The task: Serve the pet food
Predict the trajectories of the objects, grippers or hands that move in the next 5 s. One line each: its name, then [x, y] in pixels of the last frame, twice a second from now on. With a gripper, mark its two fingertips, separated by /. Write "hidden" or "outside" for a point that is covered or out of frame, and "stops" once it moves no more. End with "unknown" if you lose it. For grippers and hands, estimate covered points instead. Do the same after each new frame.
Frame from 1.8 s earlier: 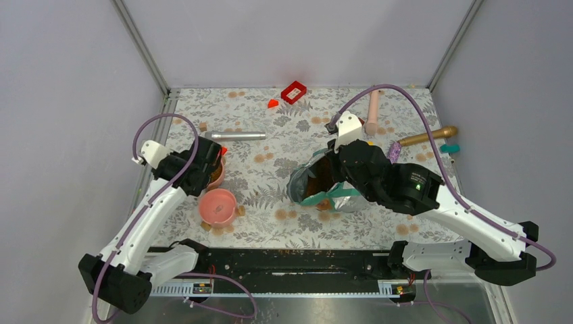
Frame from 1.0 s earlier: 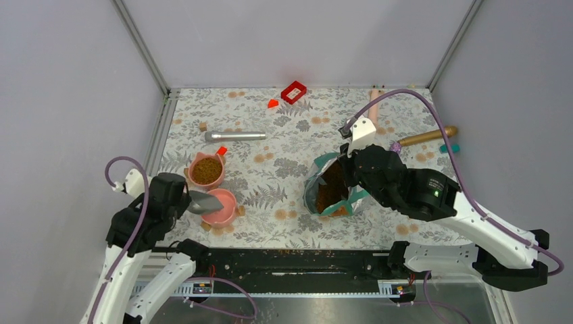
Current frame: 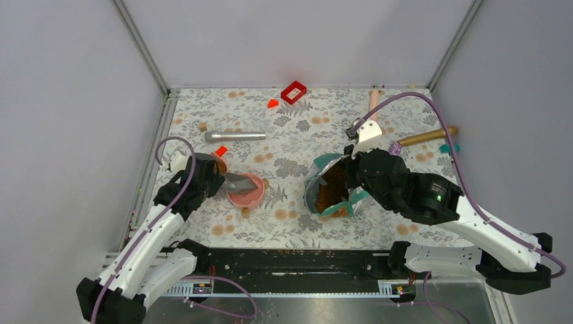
metal scoop: [234, 183] [238, 169] [235, 160] [235, 156] [240, 152] [259, 152] hidden hidden hidden [300, 176] [297, 177]
teal and silver pet food bag: [335, 185] [335, 185] [333, 184] [314, 180] [306, 178] [306, 178] [307, 178] [310, 180] [318, 179] [320, 180] [324, 180]
pink pet bowl: [245, 191] [255, 178] stops
robot's left gripper: [219, 180]/[222, 177] [223, 166]/[226, 162] [215, 158]/[218, 154] [209, 150]/[211, 148] [220, 146]/[223, 143] [249, 145]/[253, 143] [259, 158]/[264, 156] [274, 163]/[279, 161] [289, 171]/[292, 168] [287, 177]/[288, 174] [278, 173]/[280, 170]
robot's right gripper: [341, 160]/[341, 160] [339, 160]/[339, 160] [337, 159]/[337, 159] [314, 145]/[314, 145] [294, 144]/[294, 144] [293, 146]/[293, 146] [297, 146]/[297, 146] [300, 144]/[300, 144] [301, 155]/[301, 155] [300, 165]/[300, 165] [321, 160]/[321, 160]

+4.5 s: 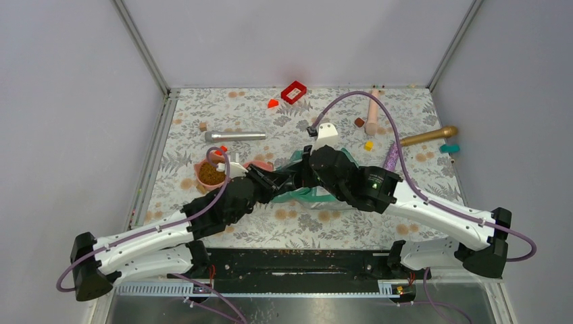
metal scoop: [300, 176] [296, 177] [293, 178] [289, 179] [295, 179] [294, 178] [284, 177] [263, 175] [243, 177] [233, 181] [230, 179]
teal and silver pet food bag: [320, 180] [324, 180] [329, 180] [333, 180] stops
robot's left gripper: [286, 177]/[288, 175] [278, 173]/[280, 170] [270, 172]/[271, 169] [265, 174]/[266, 171] [269, 172]/[269, 169] [268, 168]/[268, 165] [268, 165]/[268, 162] [237, 168]/[237, 165] [214, 175]/[214, 171] [207, 182]/[209, 178] [203, 178]/[205, 174]
robot's right gripper: [300, 165]/[300, 165] [321, 160]/[321, 160] [325, 160]/[325, 160] [330, 159]/[330, 159] [331, 160]/[331, 160] [331, 159]/[331, 159] [332, 160]/[332, 160] stops

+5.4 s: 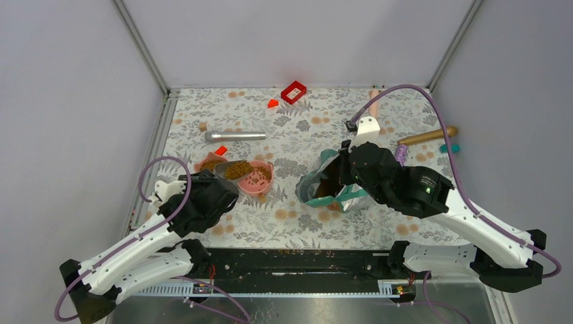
metal scoop: [231, 172] [230, 175] [231, 175] hidden hidden [231, 166] [247, 155] [284, 169] [299, 178] [304, 185] [308, 193]
robot's left gripper: [203, 174]/[205, 170] [204, 177]/[205, 173] [207, 173]/[209, 169] [209, 168]/[212, 164] [211, 165]/[214, 161] [206, 158]/[209, 154] [223, 139]/[225, 137] [267, 145]/[270, 146] [284, 153]/[288, 153] [276, 143]/[280, 143] [296, 184]/[301, 185]

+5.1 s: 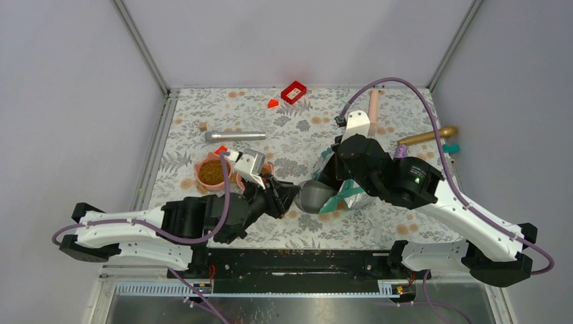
metal scoop: [310, 195] [310, 199] [307, 190] [296, 168] hidden hidden [287, 183] [284, 186] [286, 176] [292, 168] [298, 161]
teal and silver pet food bag: [341, 181] [341, 181] [340, 179] [325, 175] [316, 175] [316, 176] [319, 177] [319, 177] [320, 181] [324, 179] [328, 177]
robot's left gripper: [294, 186]/[299, 188] [294, 199]/[298, 201] [287, 190]/[292, 191] [279, 175]/[285, 173] [269, 182]/[274, 180] [284, 184]/[287, 181] [279, 187]/[281, 184] [269, 191]/[270, 187] [270, 181]/[272, 178] [284, 166]/[287, 163] [285, 165]/[287, 162]
robot's right gripper: [336, 156]/[336, 156] [337, 156]/[337, 156] [335, 154]/[335, 154] [309, 153]/[309, 153] [300, 151]/[300, 151] [300, 159]/[300, 159] [307, 160]/[307, 160] [310, 160]/[310, 160] [316, 155]/[316, 155] [337, 141]/[337, 141] [339, 138]/[339, 138]

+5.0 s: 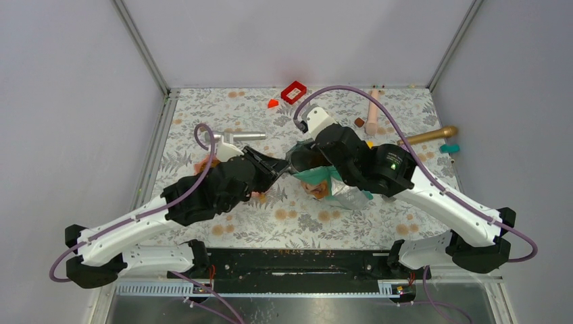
metal scoop: [298, 160] [298, 160] [296, 167] [293, 174] [290, 178] [288, 175] [286, 166] [275, 162] [251, 158] [236, 170] [231, 182]
robot's left gripper: [284, 165]/[287, 161] [278, 151]/[280, 148] [273, 164]/[274, 160] [270, 171]/[270, 167] [265, 176]/[265, 172] [264, 174]/[264, 170] [266, 162]/[267, 157] [249, 157]/[249, 153] [227, 162]/[226, 158] [210, 176]/[211, 172] [206, 184]/[208, 180]
robot's right gripper: [339, 138]/[339, 138] [332, 147]/[332, 147] [332, 147]/[332, 147] [328, 150]/[328, 150] [322, 154]/[322, 154] [318, 154]/[318, 154] [321, 145]/[321, 145] [321, 144]/[321, 144] [322, 145]/[322, 145] [325, 146]/[325, 146] [328, 147]/[328, 147]

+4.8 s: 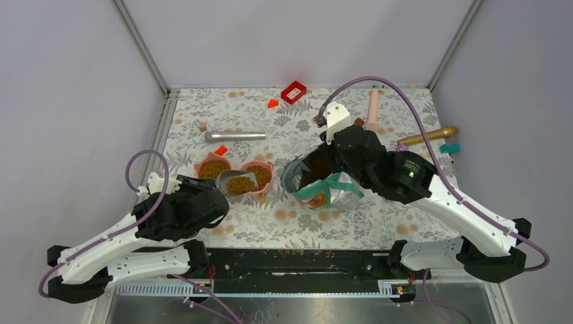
metal scoop: [232, 183] [228, 180] [226, 173] [225, 168] [225, 164] [225, 168] [240, 187] [272, 212] [279, 222] stops
robot's left gripper: [209, 184]/[211, 180] [205, 182]/[207, 177] [208, 177]/[210, 173] [211, 174]/[213, 170] [210, 170]/[212, 166] [206, 165]/[208, 161] [221, 191]/[222, 187] [254, 205]/[258, 202] [251, 218]/[268, 206] [230, 201]/[251, 191] [285, 170]/[307, 180]
robot's right gripper: [327, 147]/[327, 147] [330, 148]/[330, 148] [329, 148]/[329, 148] [330, 148]/[330, 148] [330, 148]/[330, 148] [330, 149]/[330, 149] [332, 151]/[332, 151] [331, 151]/[331, 151] [330, 154]/[330, 154] [327, 156]/[327, 156] [327, 158]/[327, 158]

